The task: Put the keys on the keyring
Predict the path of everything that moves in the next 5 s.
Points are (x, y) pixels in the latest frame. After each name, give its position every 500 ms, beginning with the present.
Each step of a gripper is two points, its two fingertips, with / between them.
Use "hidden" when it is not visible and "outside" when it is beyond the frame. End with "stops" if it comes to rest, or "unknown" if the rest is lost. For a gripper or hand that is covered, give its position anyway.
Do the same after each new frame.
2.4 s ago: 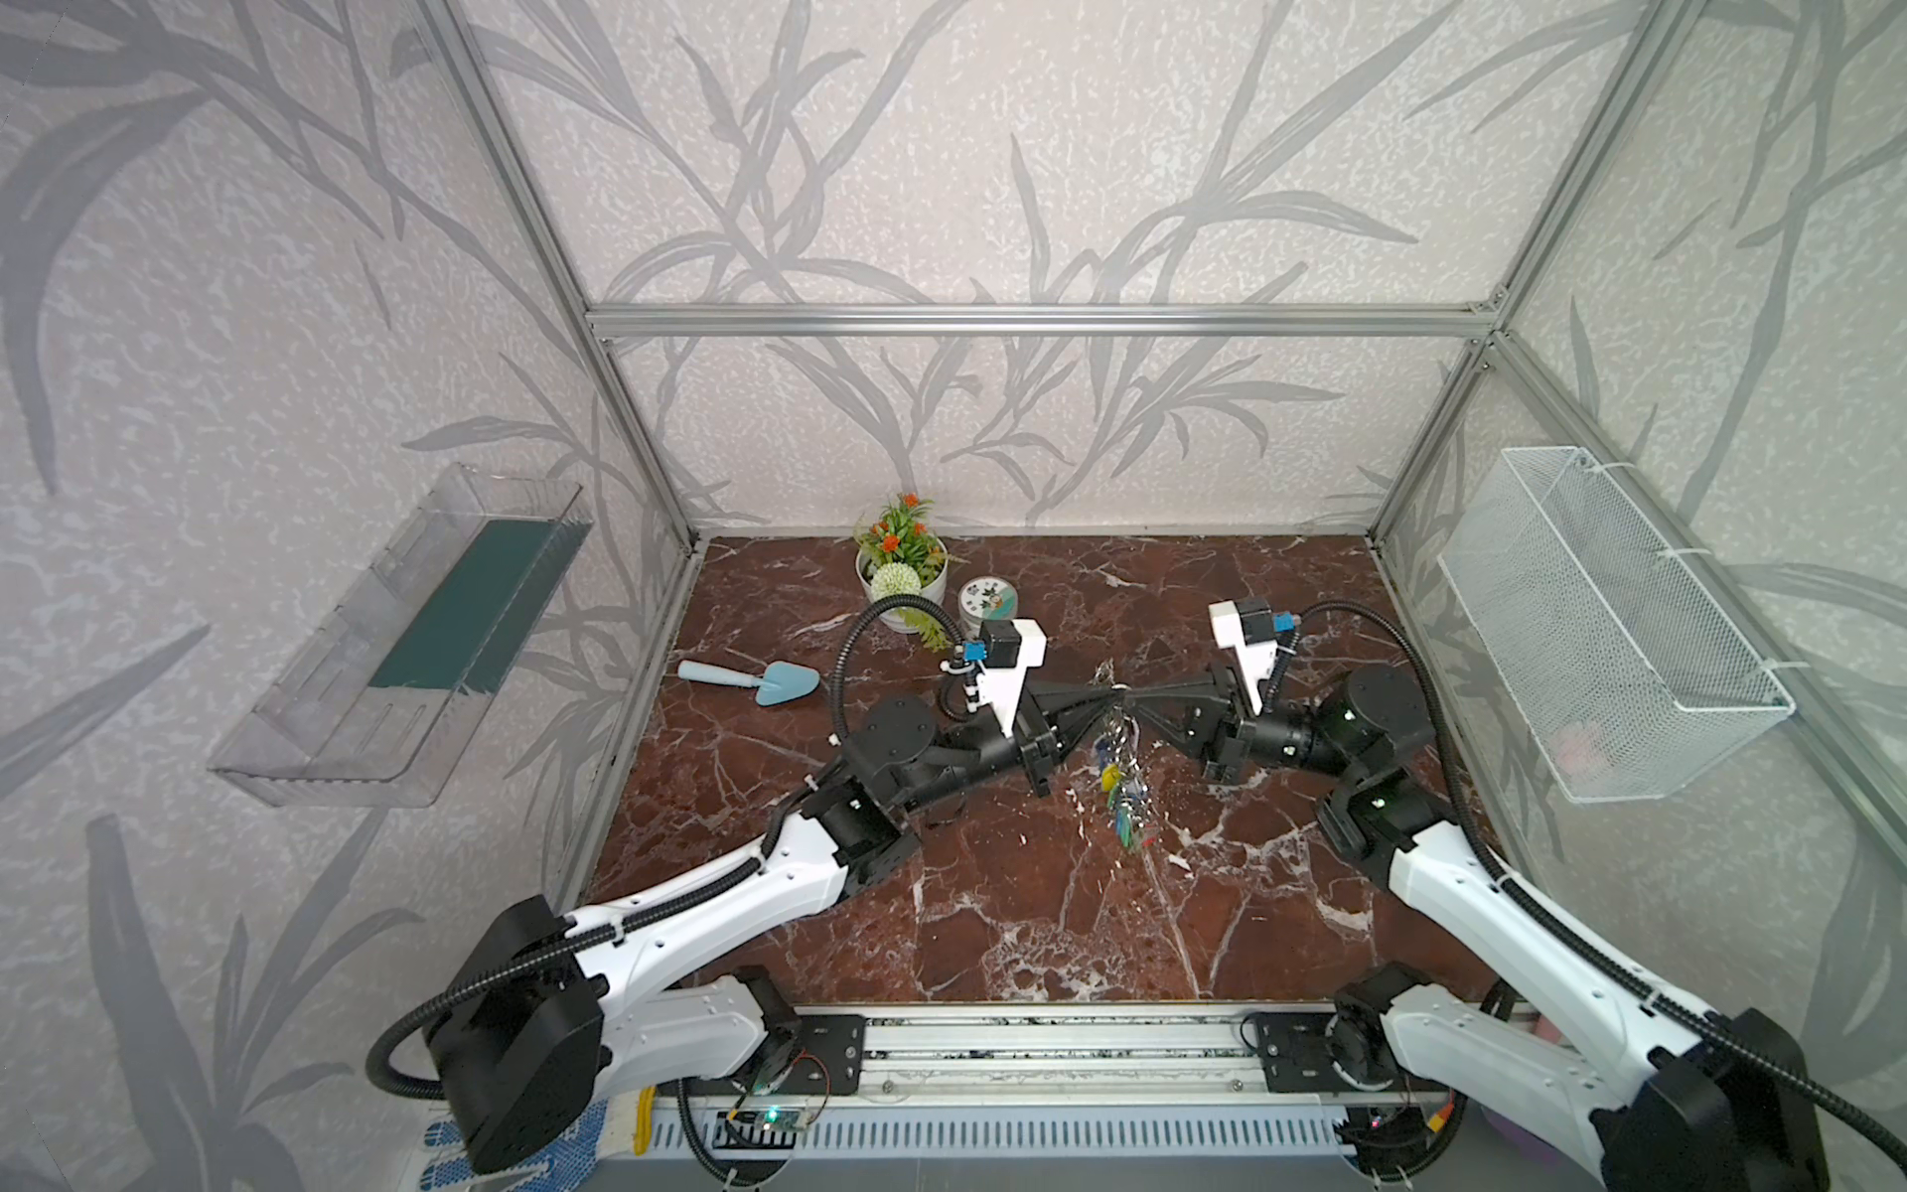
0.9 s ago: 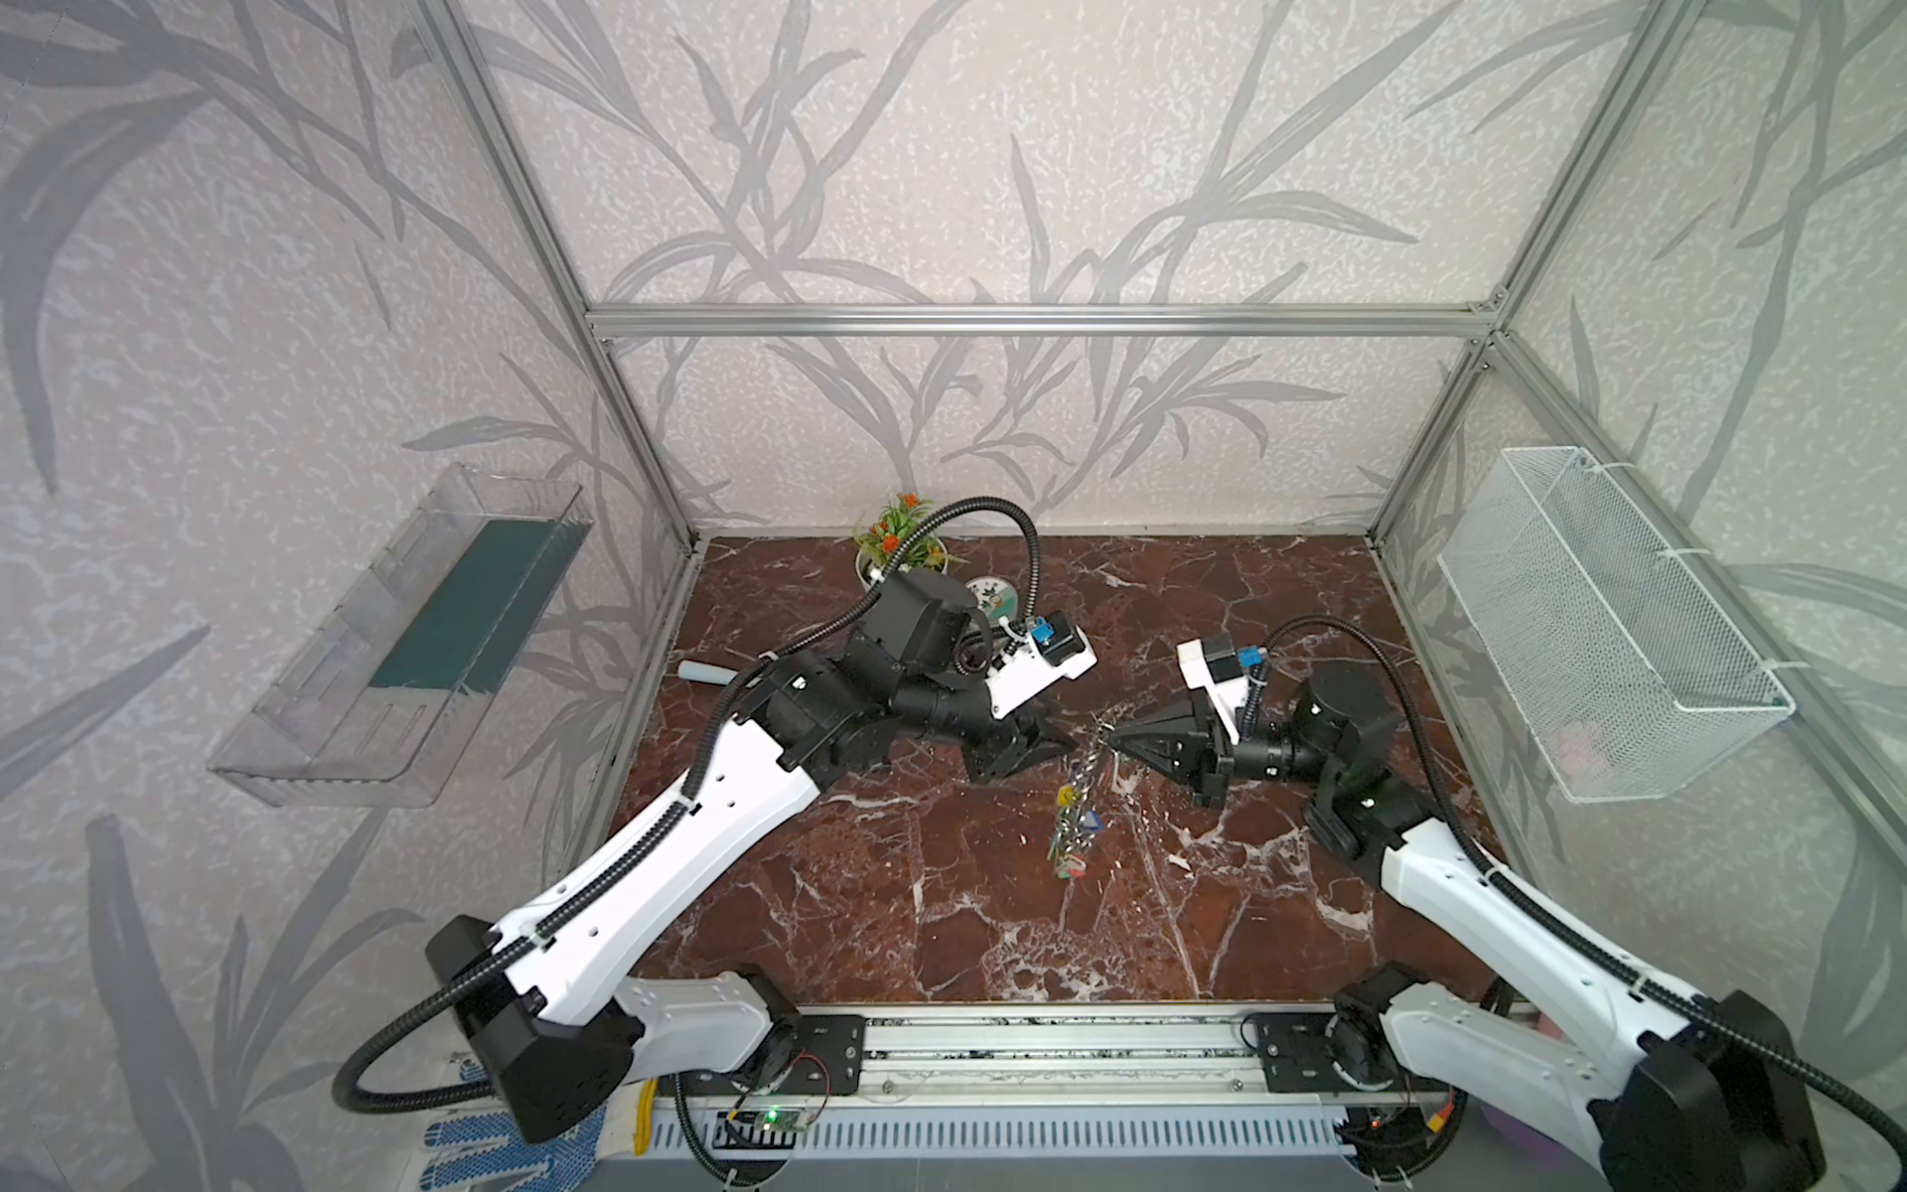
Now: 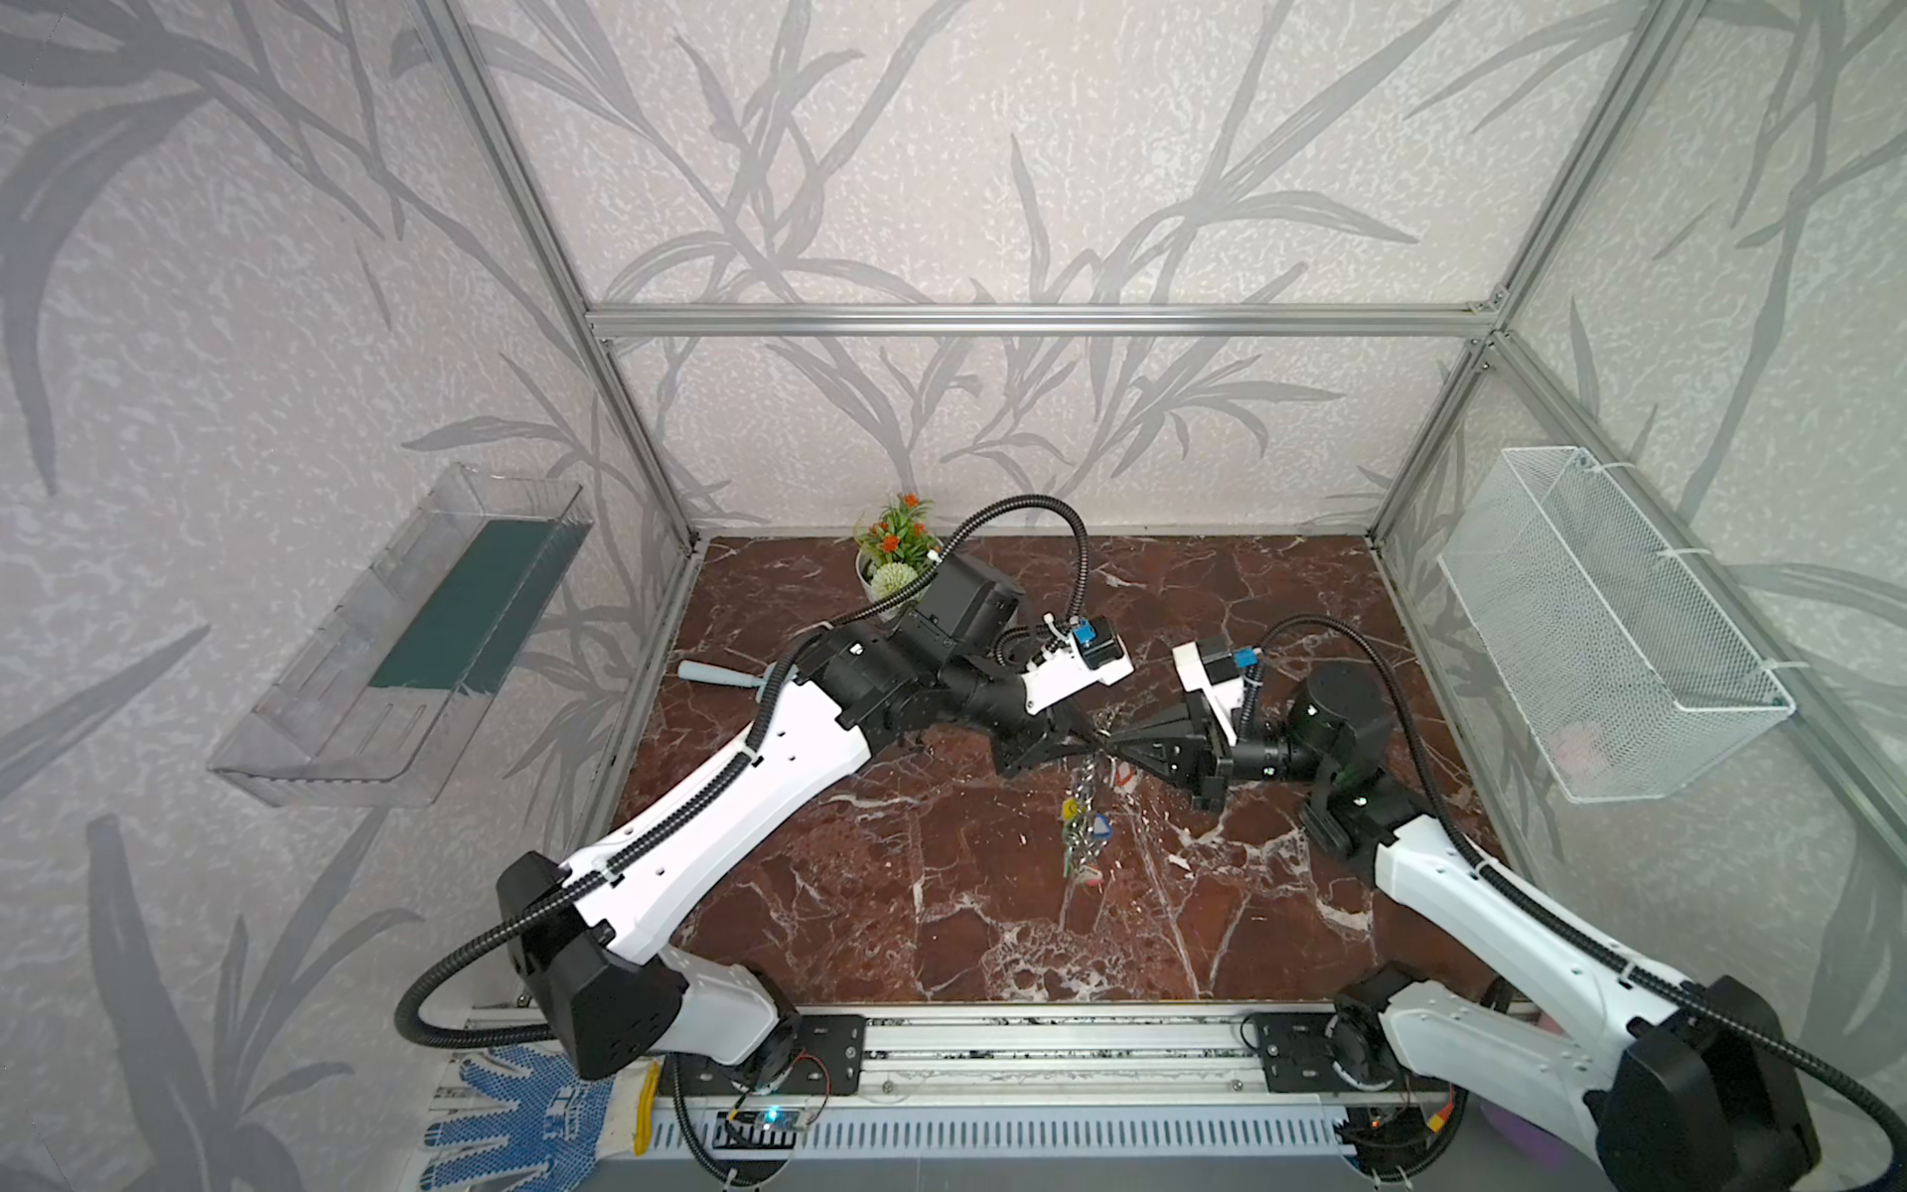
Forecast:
metal keyring with colourful tagged keys: (1085, 805) (1093, 814) (1097, 808) (1101, 802) (1105, 796) (1097, 782) (1088, 769) stops

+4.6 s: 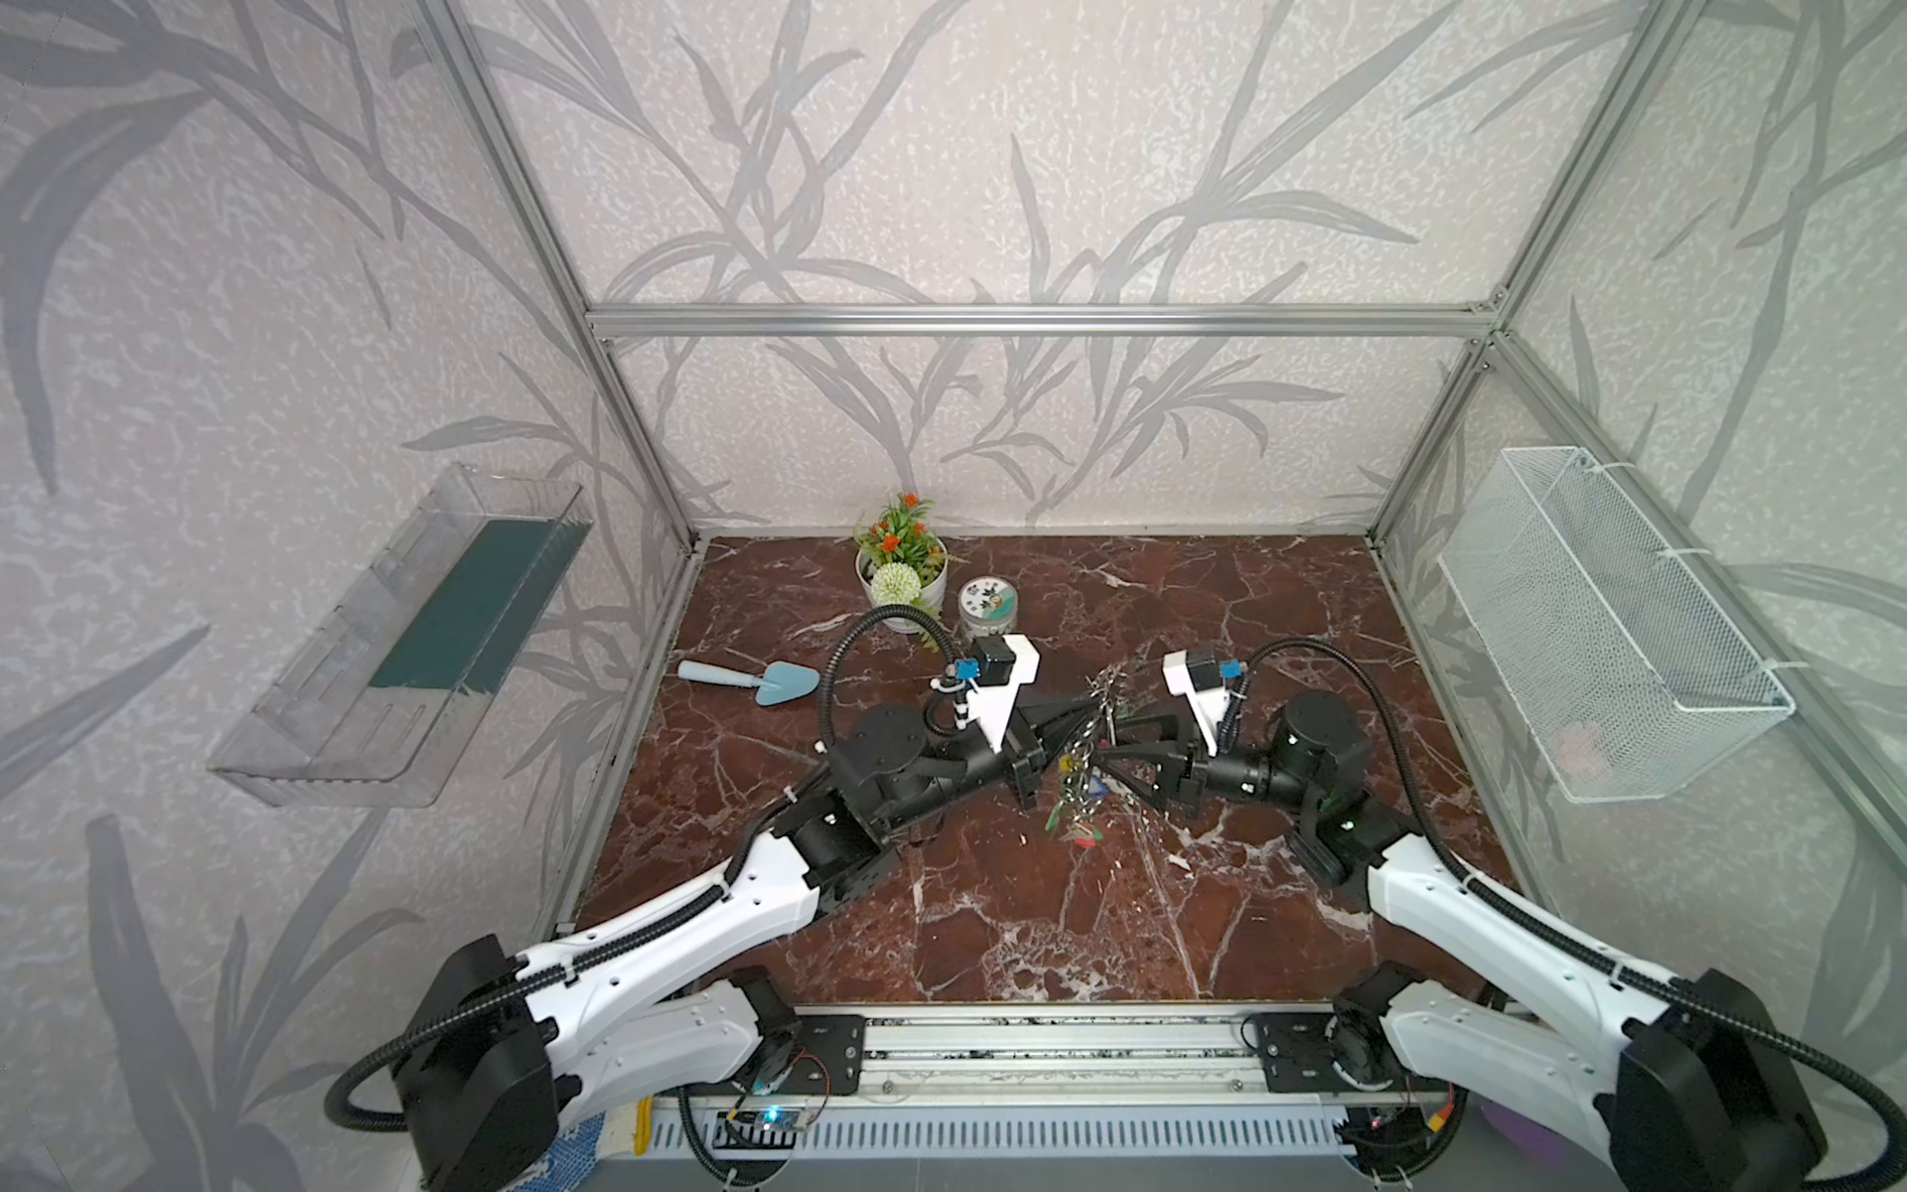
right gripper: (1109, 724)/(1091, 760) (1116, 720)/(1102, 754) (1126, 718)/(1109, 748) (1135, 716)/(1129, 748) (1138, 724)/(1129, 755) (1156, 719)/(1139, 747) (1155, 713)/(1130, 750) (1141, 716)/(1121, 749) (1127, 720)/(1117, 742) stops

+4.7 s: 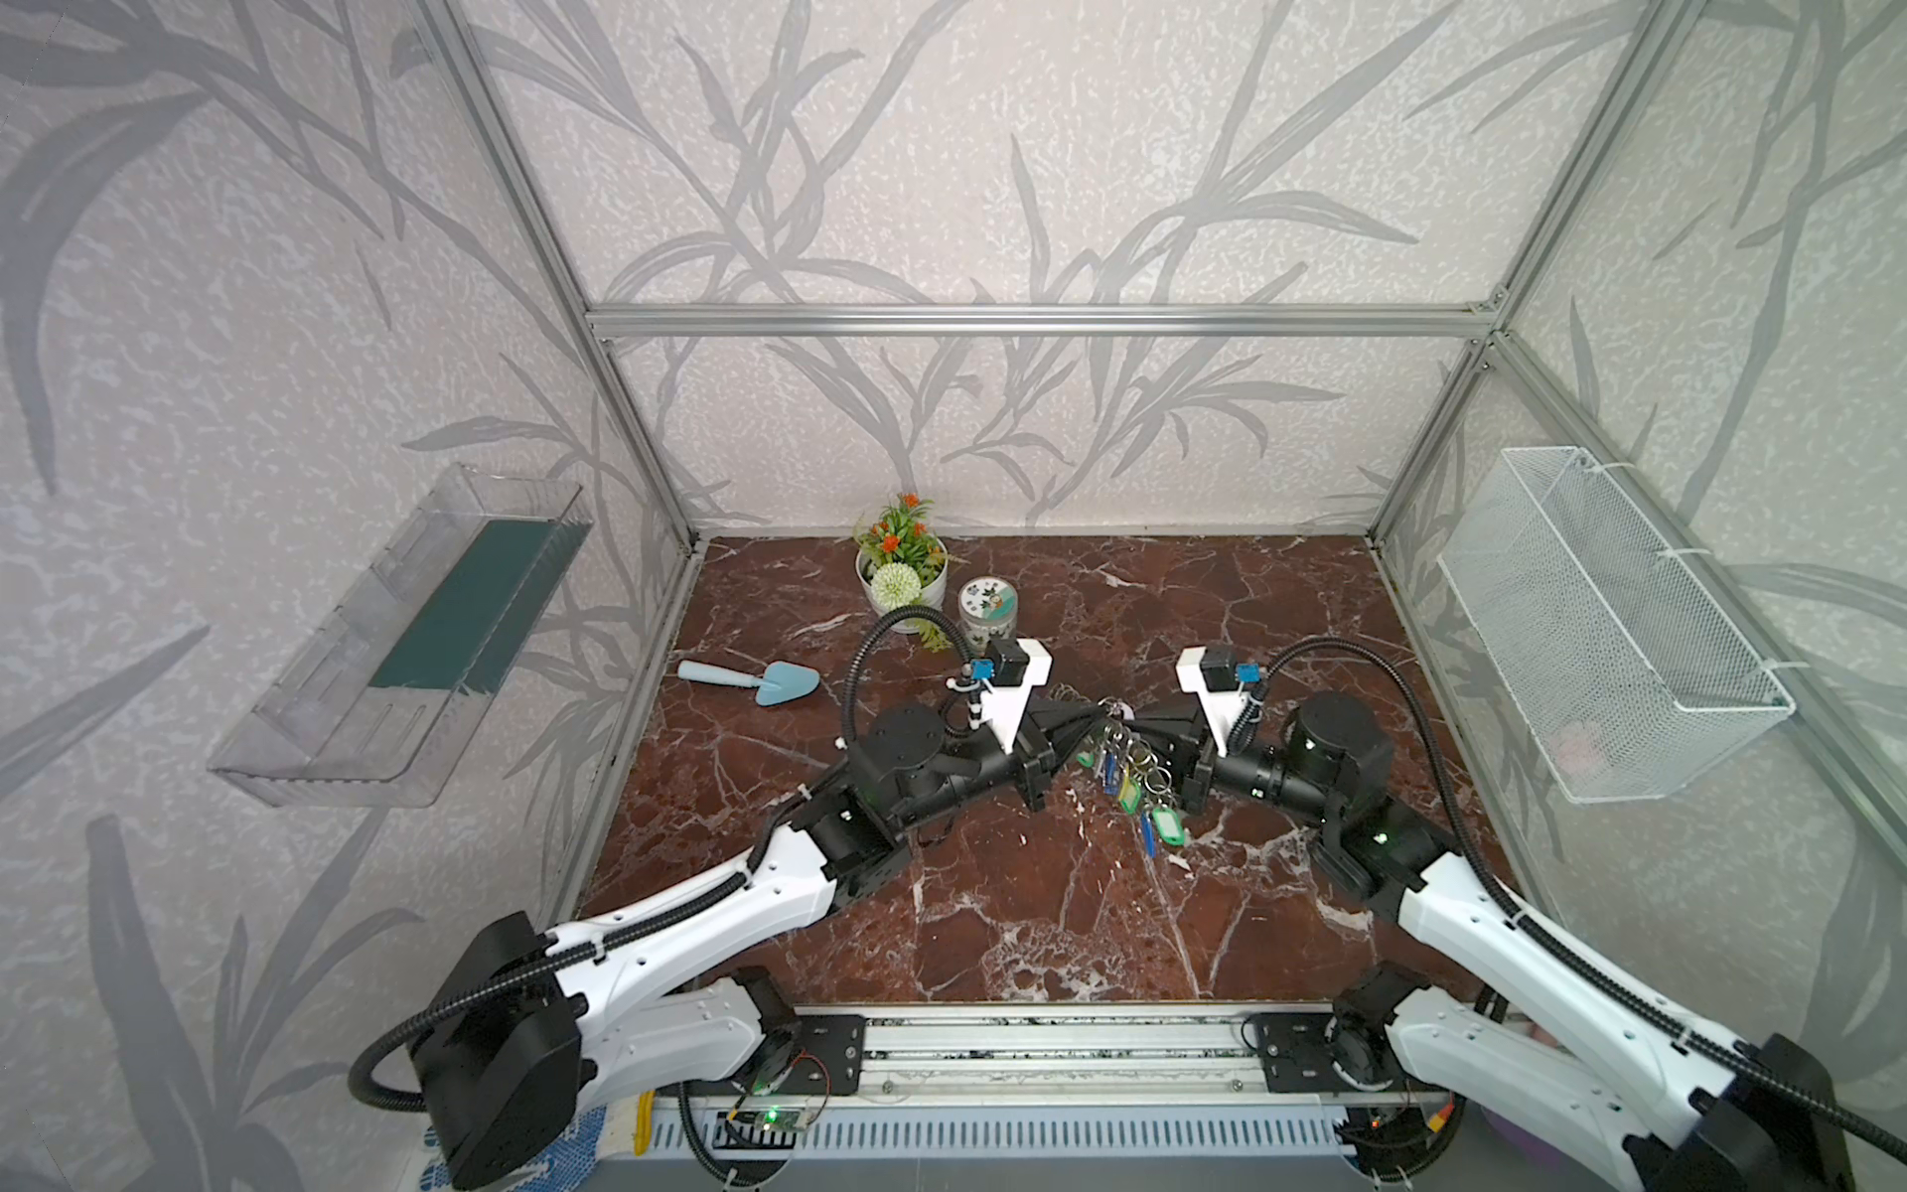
metal keyring with colourful tagged keys: (1129, 775) (1091, 775) (1072, 775) (1067, 770) (1091, 769) (1123, 758) (1148, 760) (1120, 789) (1097, 784) stops
left gripper: (1109, 706)/(1105, 715) (1100, 715)/(1096, 724) (1094, 723)/(1091, 732) (1077, 707)/(1074, 716) (1080, 708)/(1077, 717) (1107, 709)/(1102, 720) (1129, 724)/(1123, 737) (1080, 721)/(1073, 754) (894, 704)/(894, 749) (712, 736)/(727, 765) (688, 733)/(706, 754)
right gripper: (1126, 718)/(1126, 727) (1126, 729)/(1124, 738) (1124, 738)/(1121, 747) (1150, 713)/(1139, 731) (1147, 723)/(1159, 760) (1168, 729)/(1183, 772) (1192, 730)/(1204, 776) (1197, 718)/(1209, 767) (1229, 705)/(1234, 751) (1259, 717)/(1256, 752) (1260, 730)/(1257, 757)

